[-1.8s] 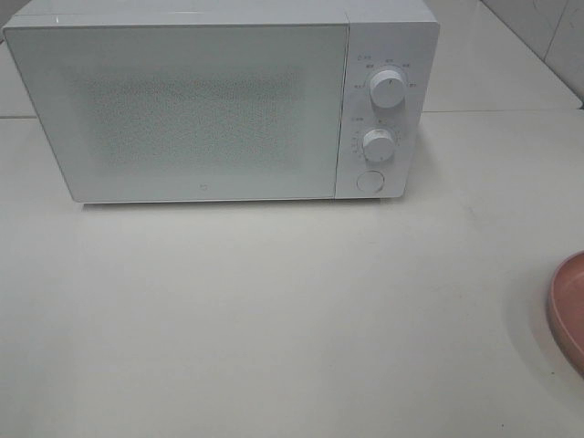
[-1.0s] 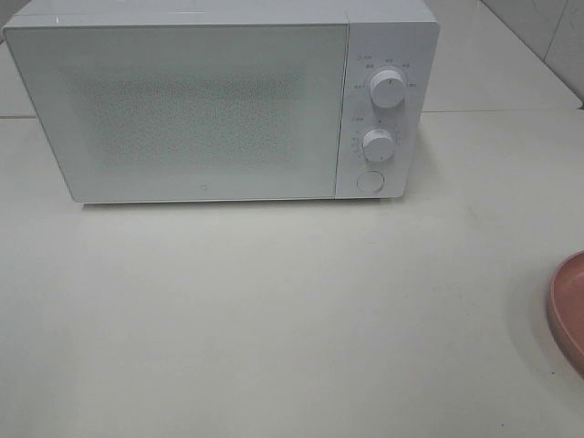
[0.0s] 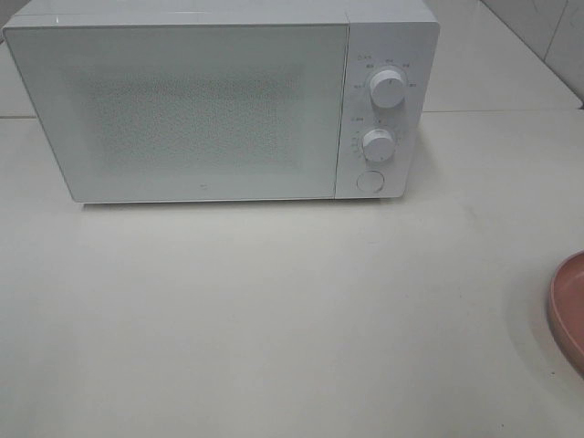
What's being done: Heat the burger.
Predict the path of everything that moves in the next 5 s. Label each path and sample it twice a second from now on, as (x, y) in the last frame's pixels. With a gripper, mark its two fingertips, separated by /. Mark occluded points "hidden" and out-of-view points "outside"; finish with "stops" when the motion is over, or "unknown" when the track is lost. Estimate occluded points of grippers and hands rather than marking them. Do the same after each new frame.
black robot gripper: outside outside outside (543, 133)/(547, 137) (500, 151)/(505, 154) (451, 172)/(456, 175) (418, 173)/(423, 176) (410, 174)/(414, 179) (419, 182)/(422, 188) (428, 190)/(430, 197) (418, 195)/(420, 203)

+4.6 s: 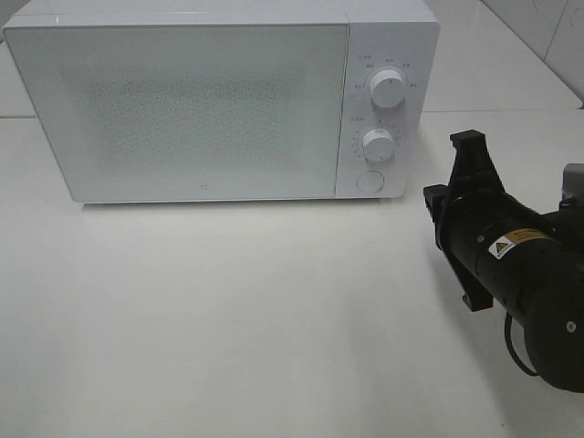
white microwave door: (189, 113) (189, 113) (189, 113) (189, 113) (189, 113) (189, 113) (189, 113) (189, 113) (189, 113) (189, 113) (185, 126)
black robot gripper: (430, 192)/(432, 199) (415, 196)/(417, 203) (400, 201)/(402, 208) (390, 204)/(391, 211) (379, 194)/(381, 201) (368, 189)/(370, 196) (370, 182)/(370, 188) (365, 173)/(366, 180) stops

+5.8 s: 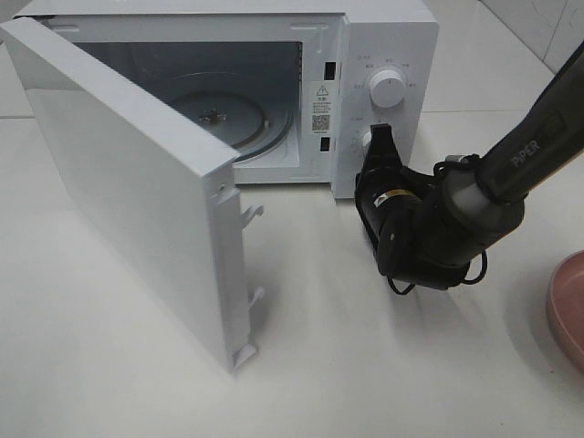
white microwave door: (139, 183) (69, 217) (64, 221) (58, 224) (53, 228) stops
black robot gripper: (364, 177)/(365, 183) (363, 178)/(364, 184) (363, 200)/(365, 205) (363, 221)/(366, 226) (363, 243)/(367, 246) (410, 288)/(428, 290) (476, 319)/(511, 317) (539, 316)/(581, 305) (543, 324)/(582, 312) (544, 335)/(582, 321) (536, 346)/(581, 328)

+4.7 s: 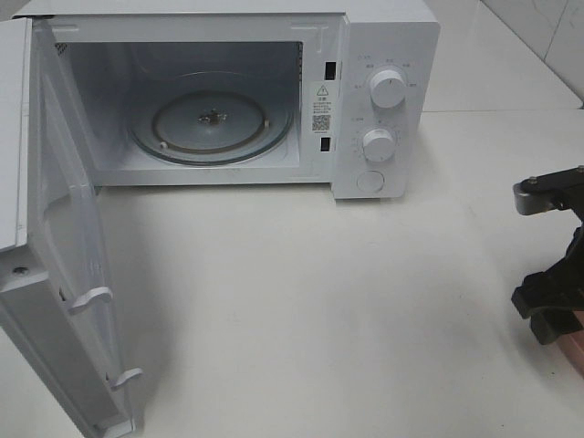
pink plate: (582, 318) (582, 318) (582, 318) (582, 318) (582, 316) (582, 305) hidden hidden hidden (582, 269) (581, 271)
black robot gripper: (544, 339)/(582, 325) (531, 351)/(579, 331) (523, 357)/(576, 334) (544, 351)/(571, 337) (560, 349)/(569, 340) (572, 348)/(580, 338) (582, 319)/(582, 311) (582, 317)/(582, 308) (578, 320)/(582, 310) (577, 326)/(582, 316) (571, 336)/(575, 326)

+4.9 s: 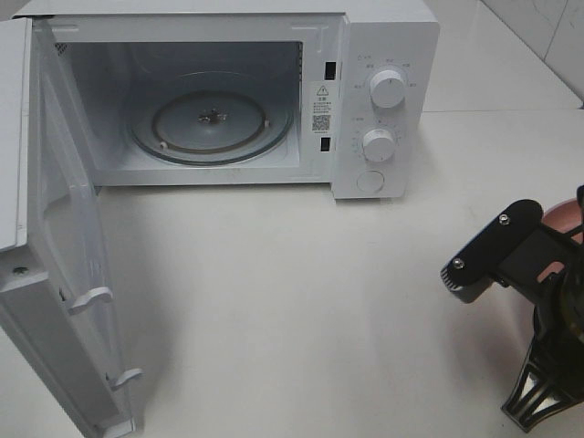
pink plate: (582, 270) (570, 275) (541, 282) (502, 295) (442, 300) (375, 302) (356, 280) (358, 271) (361, 270) (345, 263) (311, 229)
burger: hidden hidden (564, 243) (517, 251) (443, 249) (364, 244) (339, 226) (337, 225) (335, 230) (321, 224) (289, 190)
black robot gripper: (573, 334)/(578, 324) (560, 345)/(564, 335) (539, 361)/(542, 350) (517, 378)/(518, 366) (469, 387)/(470, 375) (414, 393)/(415, 381) (398, 366)/(399, 354) (409, 346)/(410, 334) (423, 331)/(423, 320) (415, 313)/(414, 302) (384, 275)/(383, 265)

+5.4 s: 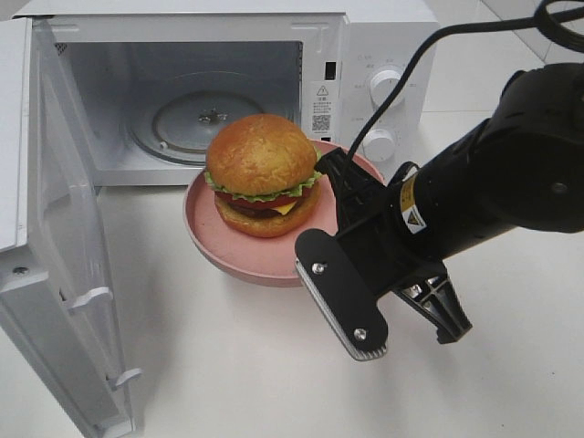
pink plate: (285, 213) (256, 193) (228, 168) (214, 156) (205, 148) (197, 130) (208, 125) (201, 118) (198, 115) (204, 120) (201, 120)
burger: (263, 175) (238, 157) (212, 134) (200, 123) (192, 116) (185, 93) (197, 92) (192, 84) (188, 81) (194, 85) (190, 87)
black robot gripper: (350, 255)/(349, 245) (312, 234)/(311, 224) (271, 207)/(270, 197) (250, 193)/(249, 184) (234, 183)/(233, 174) (216, 163)/(215, 155) (221, 157)/(220, 149) (218, 149)/(216, 141) stops

